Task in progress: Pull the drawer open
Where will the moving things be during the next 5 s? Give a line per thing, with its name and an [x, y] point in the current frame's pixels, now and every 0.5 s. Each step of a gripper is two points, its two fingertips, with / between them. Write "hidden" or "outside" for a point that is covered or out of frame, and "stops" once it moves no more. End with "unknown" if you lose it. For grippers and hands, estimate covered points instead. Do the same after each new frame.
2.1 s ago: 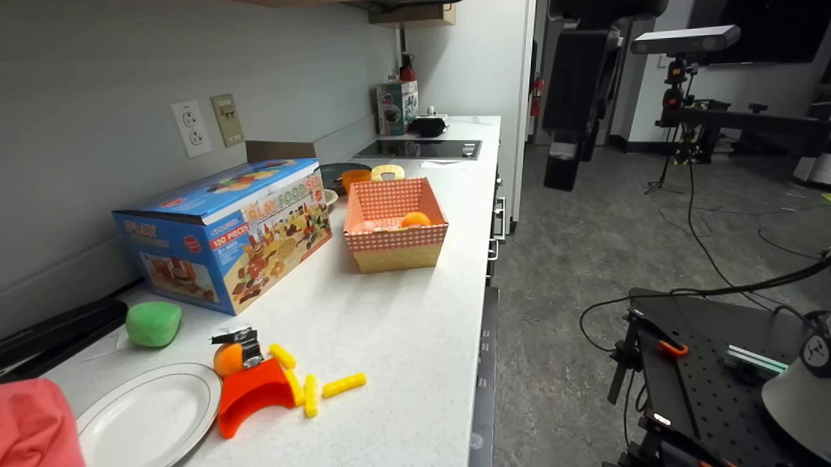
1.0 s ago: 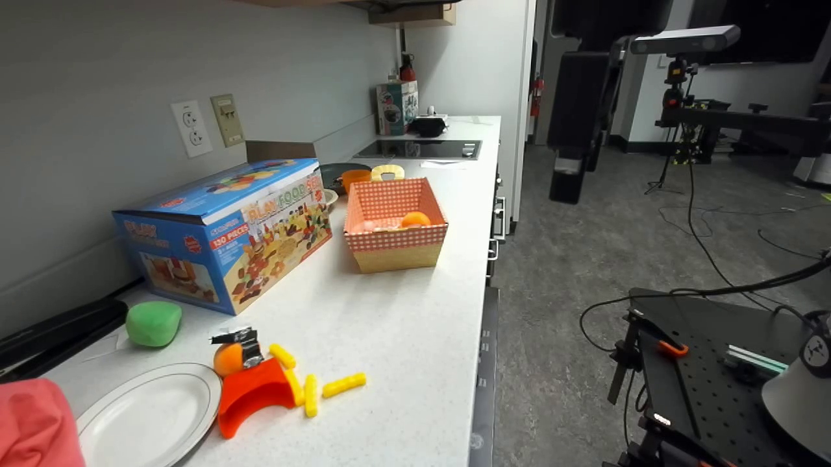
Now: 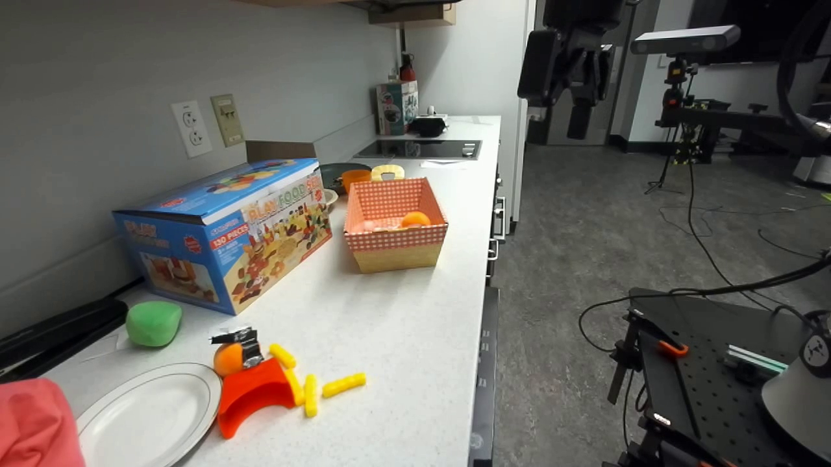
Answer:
gripper: [574, 138]/[538, 144] [591, 151]/[549, 154] [599, 152]/[555, 154] [588, 153]/[541, 152] [565, 169]/[519, 165] [554, 196]/[512, 192] [567, 211]/[527, 208] [569, 209]/[529, 206] [570, 211]/[530, 209] [581, 237]/[540, 237] [574, 256]/[535, 254]

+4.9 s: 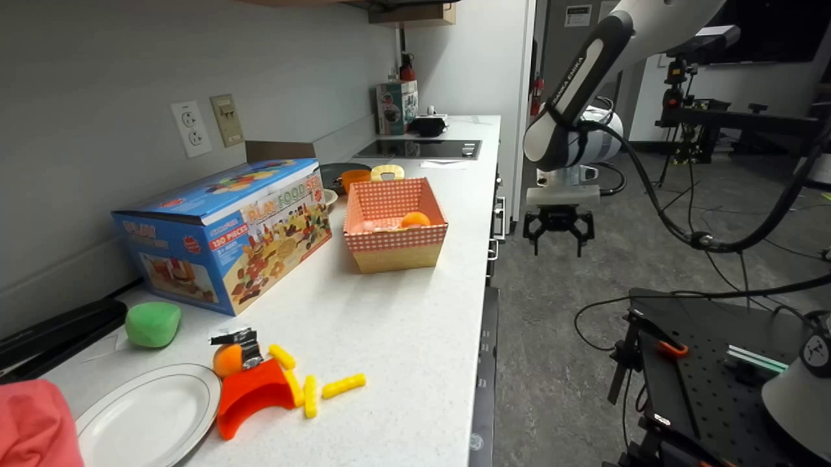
gripper: [577, 255]/[538, 254] [556, 255]/[518, 250] [555, 254]/[518, 248] [553, 253]/[517, 246] [538, 253]/[505, 241] [528, 262]/[497, 249] [524, 262]/[495, 247] [521, 260]/[496, 244] [521, 261]/[496, 244] [527, 263]/[500, 245] [558, 269]/[530, 253]

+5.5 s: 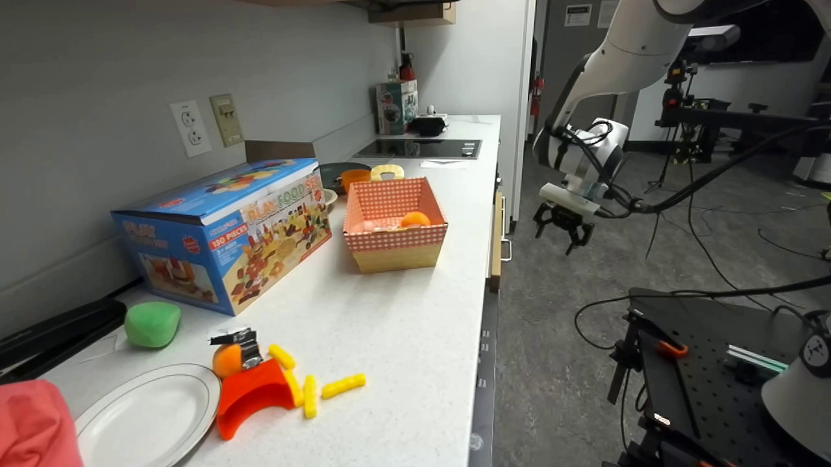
white drawer with wooden front: [464, 261] [464, 261] [464, 261] [464, 261] [464, 261] [464, 261] [466, 261] [479, 262] [499, 262] [511, 263] [523, 263]
gripper: [567, 254]/[539, 239] [549, 231]/[521, 215] [529, 222]/[501, 206] [524, 230]/[495, 215] [526, 236]/[495, 221] [524, 245]/[493, 232] [526, 246]/[495, 233] [542, 238]/[510, 228] [563, 237]/[529, 231] [578, 236]/[543, 233] [591, 233]/[555, 233]

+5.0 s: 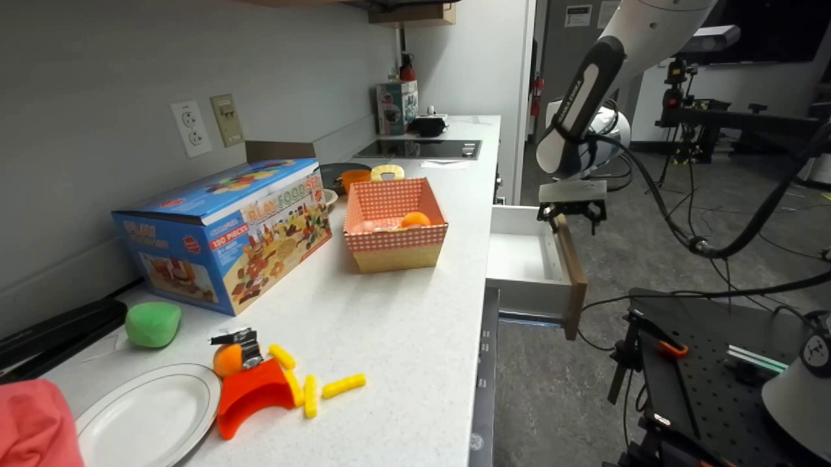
white drawer with wooden front: [523, 263] [536, 265] [543, 265] stops
gripper: [591, 233]/[555, 233] [605, 231]/[568, 234] [613, 231]/[575, 236] [596, 223]/[559, 227] [572, 210]/[535, 212] [567, 200]/[528, 200] [572, 194]/[534, 192] [580, 191]/[541, 187] stops

